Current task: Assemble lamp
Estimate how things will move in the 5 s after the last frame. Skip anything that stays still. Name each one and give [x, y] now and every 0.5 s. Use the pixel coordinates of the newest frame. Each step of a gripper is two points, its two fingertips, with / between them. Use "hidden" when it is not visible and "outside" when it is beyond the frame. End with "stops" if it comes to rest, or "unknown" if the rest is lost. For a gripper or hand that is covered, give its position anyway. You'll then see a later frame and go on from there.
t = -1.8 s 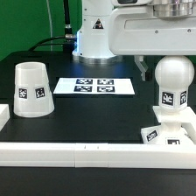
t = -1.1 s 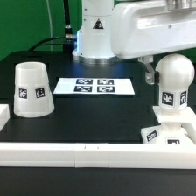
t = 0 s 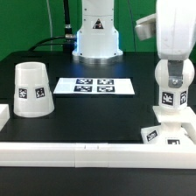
white lamp bulb: [174, 82] [174, 82] [175, 82] [175, 83] [176, 83] [174, 83] [171, 84] [168, 83] [173, 85] [176, 86] [177, 85]
gripper: [177, 85]/[180, 76] [189, 88]/[171, 79] [188, 88]/[169, 81] [181, 88]/[173, 81] [172, 88]/[184, 82] [163, 88]/[188, 83] [154, 87]/[189, 85] [148, 85]/[186, 86] [157, 85]/[193, 88] [158, 85]/outside [157, 79]/outside

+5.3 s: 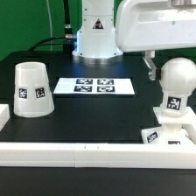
gripper: [160, 78]/outside [162, 80]/outside [172, 81]/[189, 74] [187, 82]/[177, 74] [192, 85]/[171, 76] [188, 84]/[171, 77] [172, 84]/[178, 77] [164, 83]/[185, 78] [159, 82]/[190, 79] [155, 80]/[193, 81] [159, 77]/[194, 84]

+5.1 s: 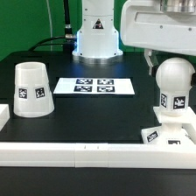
gripper: [160, 77]/[193, 84] [156, 77]/outside [160, 79]/outside [163, 82]/outside [175, 84]/[193, 76] [181, 86]/[181, 76] [184, 88]/[173, 77] [182, 88]/[173, 79] [171, 87]/[180, 79] [166, 86]/[187, 80] [160, 84]/[191, 81]

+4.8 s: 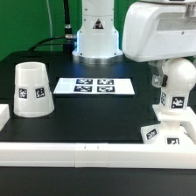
gripper: [164, 85]/[190, 80] [157, 83]/[193, 82] [156, 81]/[194, 84] [158, 80]/[192, 86] [165, 80]/[190, 88] [165, 79]/[192, 88] [164, 78]/outside [159, 82]/outside [159, 83]/outside [168, 86]/[194, 77] [169, 87]/[186, 77]

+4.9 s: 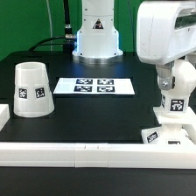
white lamp bulb: [177, 87] [176, 87] [173, 84] [164, 81] [158, 80] stops
white lamp base: [171, 132] [171, 132] [165, 130] [157, 127] [153, 126] stops
gripper: [170, 87]/[186, 77] [169, 86]/[186, 78] [158, 81]/[189, 77] [151, 80]/[189, 77] [140, 57]/[182, 55] [107, 38]/[149, 36] [78, 38]/[119, 35] [55, 48]/[92, 45] [35, 53]/[71, 50] [30, 64]/[64, 61] [33, 65]/[67, 62]

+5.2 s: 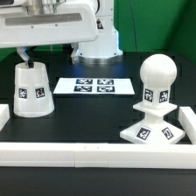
white lamp shade: [33, 90] [37, 90] [40, 89] [61, 77] [75, 69] [88, 58] [107, 39] [126, 21] [141, 28] [154, 49] [162, 62]
gripper: [33, 67]/[67, 64] [41, 71]/[63, 69] [52, 69]/[54, 69] [65, 62]/[67, 62] [91, 43]/[93, 42] [95, 38]/[97, 38] [130, 3]/[133, 2] [133, 2]/[135, 2] outside [180, 14]/[183, 14] [179, 42]/[181, 41]

